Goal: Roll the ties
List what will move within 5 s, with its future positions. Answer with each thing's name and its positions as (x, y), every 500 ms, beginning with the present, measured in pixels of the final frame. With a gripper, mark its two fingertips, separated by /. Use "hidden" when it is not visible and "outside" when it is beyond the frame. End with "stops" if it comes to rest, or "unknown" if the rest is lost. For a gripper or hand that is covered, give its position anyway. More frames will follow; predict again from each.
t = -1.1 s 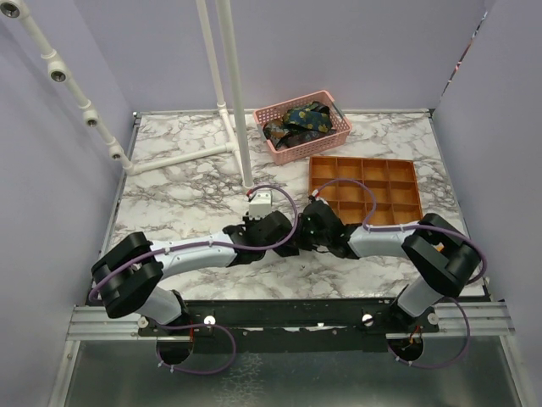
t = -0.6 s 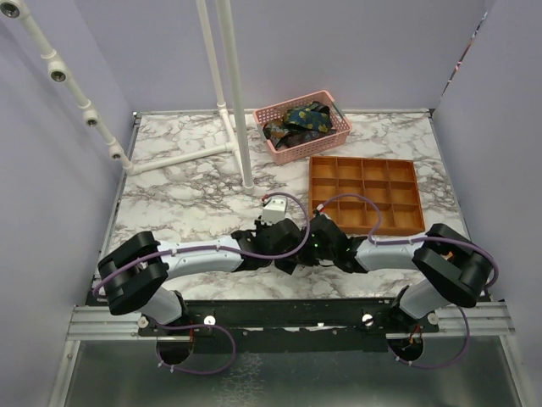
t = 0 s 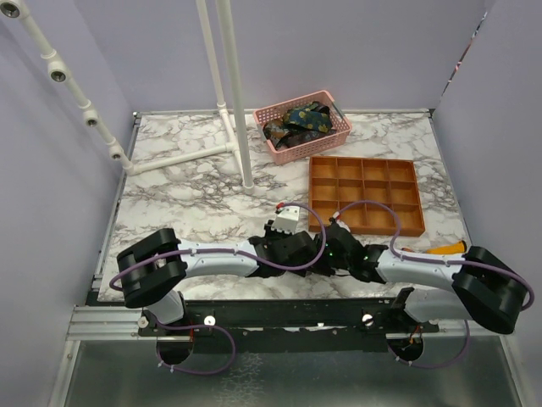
dark tie with orange pattern: hidden hidden (281, 237) (282, 238) (283, 242) (285, 244) (286, 246) (286, 247) (287, 248) (289, 249) (301, 219)
robot's left gripper: (272, 238)/(278, 239) (271, 238)/(277, 240) (277, 240)/(296, 248) (279, 235)/(308, 245) (238, 214)/(265, 212) (248, 223)/(272, 222) (265, 233)/(285, 234) (277, 233)/(294, 237) (285, 242)/(293, 246) (287, 245)/(291, 247) (294, 206)/(299, 207)
robot's right gripper: (299, 264)/(307, 268) (326, 272)/(336, 275) (334, 274)/(345, 279) (325, 268)/(342, 274) (278, 231)/(296, 236) (291, 249)/(307, 254) (293, 249)/(308, 254) (293, 250)/(305, 254) (293, 251)/(304, 254) (296, 250)/(312, 253) (345, 220)/(364, 228)

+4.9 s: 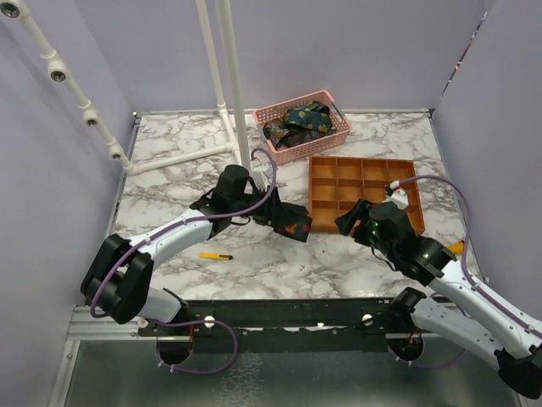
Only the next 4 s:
dark tie with orange pattern: (293, 223) (332, 201) (335, 202) (328, 209) (325, 213) (322, 215) (320, 214) stops
robot's left gripper: (289, 220)/(294, 221) (331, 187)/(336, 187) (329, 201)/(335, 199) (316, 208)/(323, 207) (318, 212)/(326, 212) (315, 212)/(335, 214) (306, 207)/(334, 211) (251, 194)/(283, 194) (210, 216)/(241, 212)
robot's right gripper: (337, 220)/(355, 227) (362, 224)/(380, 234) (366, 225)/(383, 235) (366, 225)/(384, 235) (366, 225)/(384, 235) (365, 225)/(383, 235) (365, 225)/(383, 235) (348, 223)/(367, 227) (346, 217)/(366, 222)

